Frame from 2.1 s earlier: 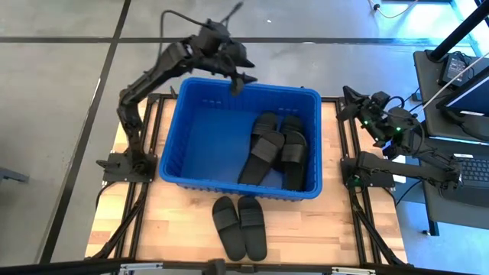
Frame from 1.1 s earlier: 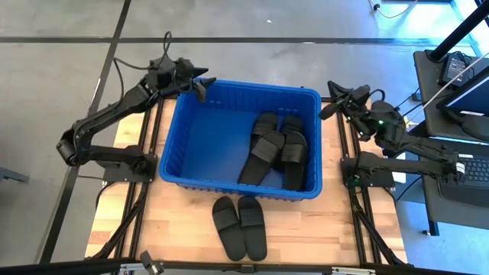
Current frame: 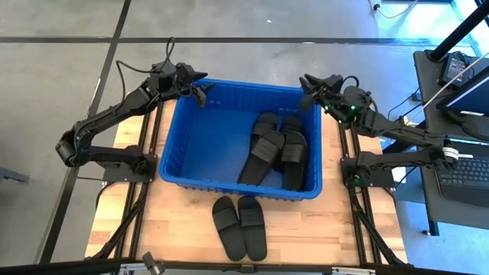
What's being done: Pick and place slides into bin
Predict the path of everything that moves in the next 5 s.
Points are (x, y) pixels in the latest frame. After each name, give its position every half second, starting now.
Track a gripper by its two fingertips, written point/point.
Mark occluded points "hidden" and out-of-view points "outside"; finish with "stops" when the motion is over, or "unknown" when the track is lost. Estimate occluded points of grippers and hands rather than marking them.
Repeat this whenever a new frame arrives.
black slide sandal: (261, 158) (261, 158) (261, 158) (261, 158) (261, 158) (261, 158) (261, 158) (261, 158) (264, 153) (264, 162) (261, 169)
black slide sandal: (294, 161) (294, 161) (294, 161) (294, 161) (294, 161) (294, 161) (294, 161) (294, 161) (294, 161) (294, 164) (293, 174)
black slide sandal: (263, 137) (263, 137) (263, 137) (263, 137) (263, 137) (263, 137) (263, 137) (263, 137) (263, 137) (263, 140) (264, 147)
black slide sandal: (288, 143) (288, 143) (288, 143) (288, 143) (288, 143) (288, 143) (288, 143) (288, 143) (288, 143) (288, 145) (288, 154)
left gripper: (208, 74)/(215, 84) (210, 77)/(217, 86) (210, 78)/(216, 88) (209, 82)/(215, 91) stops
right gripper: (305, 74)/(300, 78) (289, 86)/(289, 92) (287, 81)/(287, 92) (276, 99)/(281, 106) (264, 128)/(275, 134) (262, 137)/(275, 142) (263, 141)/(273, 144) (265, 144)/(270, 147) (266, 138)/(271, 139) (265, 149)/(270, 150) (261, 153)/(268, 155)

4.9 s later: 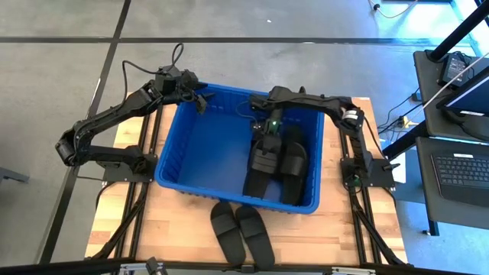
right gripper: (262, 154)/(267, 155) (258, 151)/(269, 153) (255, 145)/(271, 149) (257, 131)/(275, 136) (270, 139)/(289, 143) (277, 151)/(296, 153) (281, 160)/(298, 161) (285, 164)/(295, 165) stops

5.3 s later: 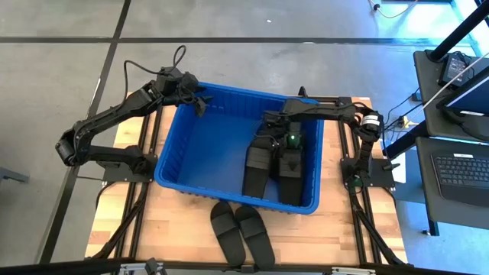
blue plastic bin: (241, 148) (241, 148) (241, 148) (241, 148) (241, 148) (241, 148) (245, 148) (261, 148) stops
black slide sandal: (258, 167) (258, 167) (258, 167) (258, 167) (258, 167) (258, 167) (262, 168) (276, 169) stops
black slide sandal: (291, 173) (291, 173) (291, 173) (291, 173) (291, 173) (291, 173) (294, 173) (307, 176) stops
black slide sandal: (264, 147) (264, 147) (264, 147) (264, 147) (264, 147) (264, 147) (267, 148) (280, 149) stops
black slide sandal: (288, 154) (288, 154) (288, 154) (288, 154) (288, 154) (288, 154) (291, 154) (304, 157) stops
right gripper: (287, 165)/(296, 165) (284, 156)/(298, 157) (277, 145)/(295, 147) (256, 132)/(273, 138) (245, 148)/(259, 153) (244, 158)/(255, 161) (250, 161)/(257, 162) (263, 159)/(270, 161) (270, 157)/(277, 159) (278, 155)/(284, 157) (284, 152)/(291, 156)

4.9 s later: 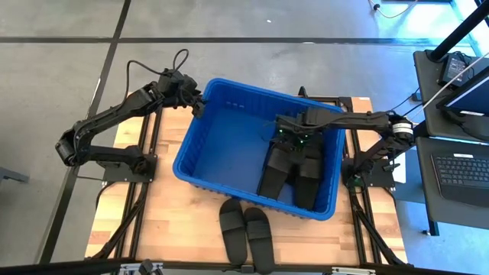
blue plastic bin: (262, 149) (263, 149) (263, 149) (263, 149) (263, 149) (263, 149) (264, 145) (266, 142) (267, 139) stops
black slide sandal: (277, 170) (279, 170) (279, 170) (279, 170) (279, 170) (279, 170) (281, 165) (282, 160) (284, 156) stops
black slide sandal: (308, 177) (308, 178) (308, 178) (308, 178) (308, 178) (308, 178) (309, 172) (311, 167) (312, 162) (313, 159) (313, 157)
black slide sandal: (281, 149) (283, 149) (283, 149) (283, 149) (283, 149) (283, 149) (283, 146) (283, 142) (284, 139) stops
black slide sandal: (306, 158) (306, 158) (306, 158) (306, 158) (306, 158) (306, 158) (307, 154) (308, 149) (309, 145) (309, 143) (309, 141)
left gripper: (201, 92)/(207, 101) (200, 91)/(207, 100) (200, 91)/(207, 100) (223, 112)/(222, 127) (227, 163)/(223, 181) (228, 195)/(227, 214) (229, 198)/(227, 218) (230, 201)/(228, 222) stops
right gripper: (283, 153)/(290, 156) (285, 151)/(292, 154) (290, 131)/(297, 137) (313, 110)/(308, 121) (317, 106)/(312, 116) (316, 107)/(309, 116) (310, 107)/(304, 116) (304, 108)/(300, 117) (299, 106)/(296, 115) (299, 94)/(295, 104) (299, 82)/(294, 94)

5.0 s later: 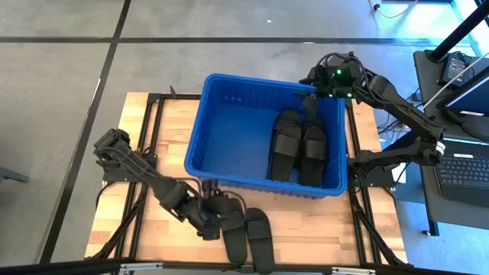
black slide sandal: (234, 231) (234, 231) (233, 230) (229, 224) (229, 227) (228, 230) (226, 211) (228, 153) (229, 115) stops
left gripper: (232, 204)/(228, 221) (238, 214)/(232, 228) (235, 217)/(231, 227) (232, 216)/(229, 221) (232, 220)/(229, 225) (232, 224)/(229, 229) (228, 207)/(225, 213) (226, 151)/(224, 157) (229, 114)/(228, 120) stops

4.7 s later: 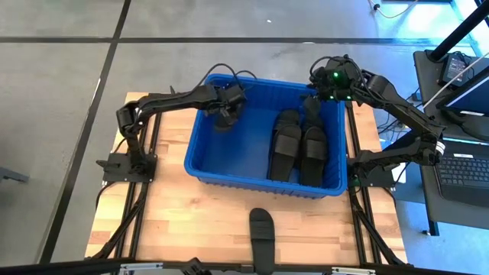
black slide sandal: (229, 109) (229, 115) (229, 120) (228, 124) (226, 126) stops
left gripper: (230, 113)/(229, 118) (230, 118)/(229, 123) (230, 123)/(229, 128) (230, 126)/(229, 131) (228, 125)/(228, 132) (229, 123)/(228, 135) (231, 118)/(230, 137) (232, 105)/(230, 127) (209, 123)/(212, 140) (194, 126)/(199, 141) (189, 124)/(192, 139)
right gripper: (305, 86)/(300, 96) (305, 86)/(301, 96) (305, 86)/(301, 96) (306, 86)/(301, 95) (306, 86)/(301, 95) (306, 86)/(301, 95) (305, 86)/(300, 96) (299, 91)/(295, 102) (286, 102)/(290, 113) (281, 106)/(289, 117) (279, 107)/(284, 125)

